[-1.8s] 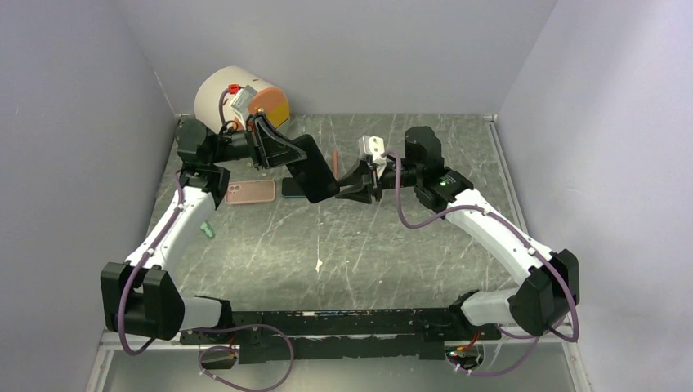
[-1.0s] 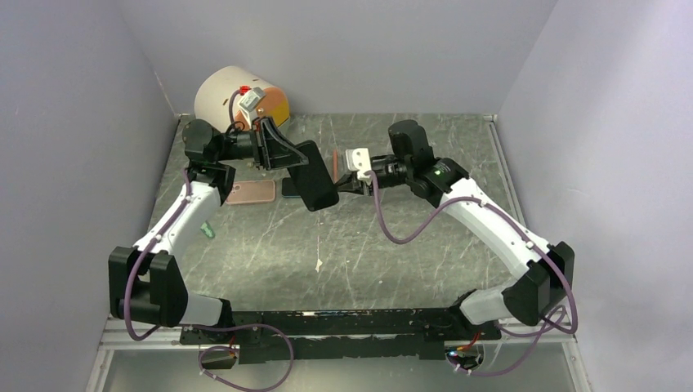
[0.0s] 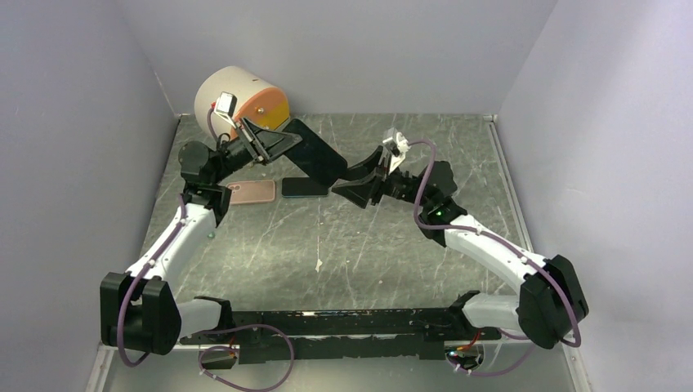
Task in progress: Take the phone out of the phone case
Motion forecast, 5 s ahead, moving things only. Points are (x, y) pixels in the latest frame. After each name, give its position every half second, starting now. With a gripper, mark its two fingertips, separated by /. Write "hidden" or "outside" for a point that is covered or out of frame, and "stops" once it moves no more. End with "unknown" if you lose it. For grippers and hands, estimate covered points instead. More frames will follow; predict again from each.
black smartphone: (314, 153) (316, 153) (317, 153) (317, 154) (318, 153) (324, 161) (324, 164) stops
black phone case: (314, 153) (316, 153) (317, 153) (317, 154) (318, 153) (324, 161) (324, 164) stops
robot's left gripper: (301, 137)/(301, 136) (302, 136)/(301, 135) (303, 136)/(303, 135) (304, 137)/(304, 136) (306, 136)/(305, 136) (313, 142)/(313, 142) stops
robot's right gripper: (332, 187)/(336, 174) (331, 184)/(335, 172) (340, 179)/(343, 166) (345, 172)/(348, 162) (352, 166)/(353, 161) (352, 169)/(354, 161) (355, 179)/(357, 169) (354, 191)/(356, 180) (350, 183)/(351, 176) (350, 189)/(350, 182) (349, 191)/(347, 185)

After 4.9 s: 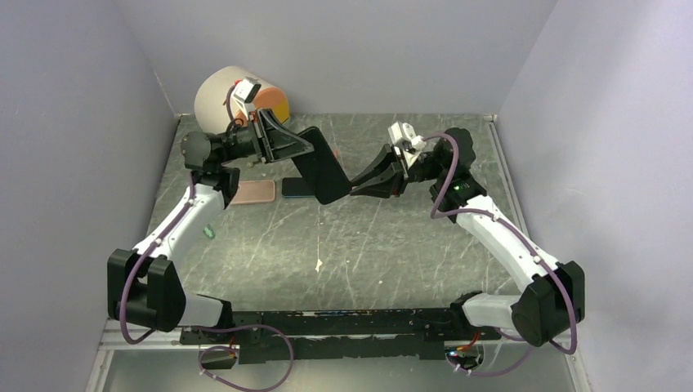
black smartphone: (321, 166) (316, 166) (315, 174) (313, 177) (306, 176) (305, 171) stops
black phone case: (321, 166) (316, 166) (315, 174) (313, 177) (306, 176) (305, 171) stops
robot's left gripper: (316, 146)/(315, 147) (317, 147)/(316, 148) (324, 155)/(322, 155) (316, 149)/(316, 150) (296, 154)/(298, 153) (293, 148)/(294, 146) (294, 145)/(295, 144) (292, 142)/(292, 141) (291, 147)/(292, 147) (295, 146)/(295, 145) (296, 144)/(297, 143)
robot's right gripper: (349, 191)/(348, 185) (342, 194)/(341, 188) (333, 189)/(333, 184) (339, 196)/(342, 182) (347, 187)/(355, 176) (335, 187)/(340, 186) (329, 184)/(332, 184) (328, 180)/(330, 180) (325, 181)/(328, 180) (321, 180)/(321, 179) (317, 179)/(317, 179)

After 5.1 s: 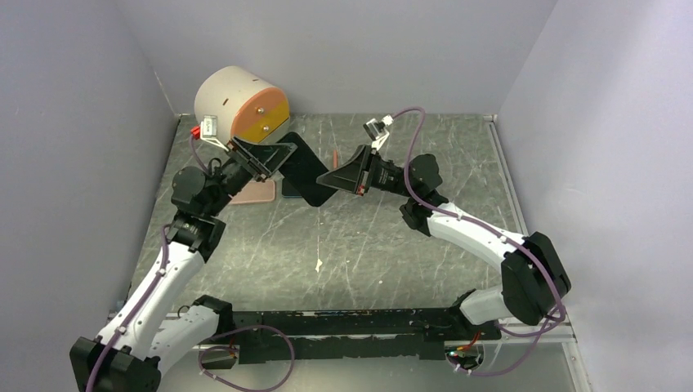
black smartphone: (305, 169) (319, 149) (321, 145) (322, 141) (322, 140) (320, 141) (317, 160) (331, 171) (346, 168) (349, 170) (351, 172)
black phone case: (305, 169) (319, 149) (321, 145) (322, 141) (322, 140) (320, 141) (307, 136) (274, 160) (257, 208) (252, 221) (249, 222)
robot's left gripper: (291, 145)/(294, 143) (280, 155)/(289, 150) (304, 167)/(312, 164) (313, 173)/(320, 171) (316, 168)/(322, 166) (320, 155)/(323, 154) (312, 146)/(313, 145) (280, 170)/(281, 169) (262, 221)/(262, 218) (257, 232)/(257, 230) (254, 228)/(254, 226)
robot's right gripper: (317, 178)/(317, 178) (331, 160)/(331, 160) (334, 156)/(334, 156) (334, 152)/(334, 152) (334, 152)/(334, 152) (332, 153)/(332, 153) (328, 170)/(328, 170) (345, 176)/(346, 176) (358, 176)/(358, 176) (362, 177)/(362, 176) (364, 179)/(364, 179)

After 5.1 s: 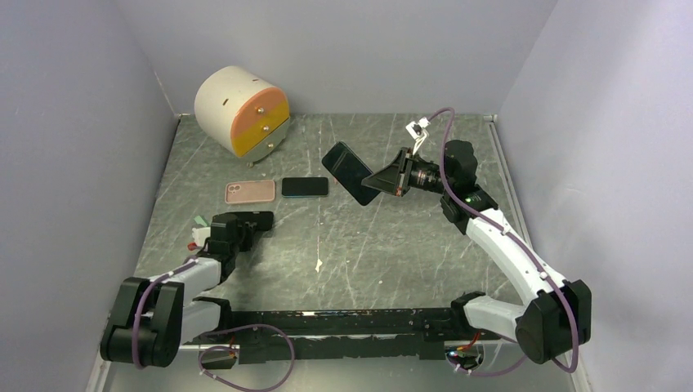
black smartphone: (352, 173) (352, 176) (352, 177) (352, 178) (351, 177) (343, 177) (328, 180) (325, 178) (318, 181) (304, 192) (300, 210)
robot's left gripper: (254, 227)/(253, 224) (255, 222)/(254, 219) (257, 224)/(256, 215) (256, 235)/(255, 215) (255, 221)/(263, 196) (273, 190)/(280, 175) (302, 180)/(305, 170) (312, 172)/(312, 170) (304, 172)/(304, 171) (291, 187)/(291, 186) (288, 209)/(288, 208)
robot's right gripper: (364, 180)/(364, 180) (364, 182)/(364, 181) (364, 183)/(365, 183) (364, 183)/(365, 183) (363, 183)/(364, 183) (353, 185)/(354, 185) (338, 187)/(338, 187) (334, 186)/(334, 186) (336, 184)/(342, 184) (363, 182)/(383, 177) (382, 187)/(410, 180)

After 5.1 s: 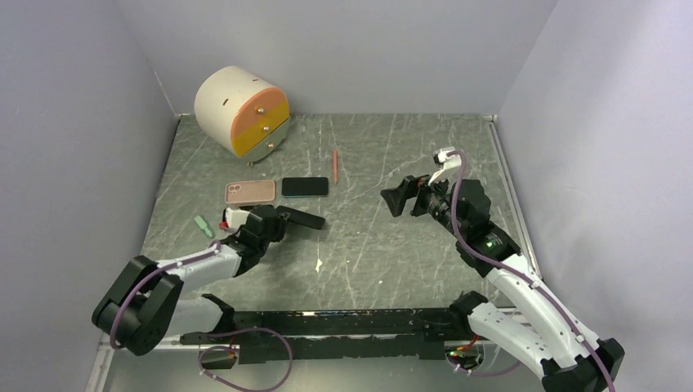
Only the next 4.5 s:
robot's left gripper: (287, 215)/(287, 214) (293, 211)/(293, 208) (293, 224)/(294, 210) (304, 236)/(312, 214) (321, 228)/(331, 207) (321, 222)/(330, 201) (316, 221)/(326, 199) (250, 208)/(265, 183) (160, 172)/(196, 152) (110, 169)/(154, 148)
robot's right gripper: (383, 190)/(411, 182) (383, 195)/(412, 185) (383, 195)/(412, 185) (385, 195)/(414, 185) (388, 197)/(418, 188) (390, 197)/(420, 187) (394, 194)/(426, 186) (431, 181)/(465, 187) (487, 168)/(523, 187) (522, 157)/(563, 177)

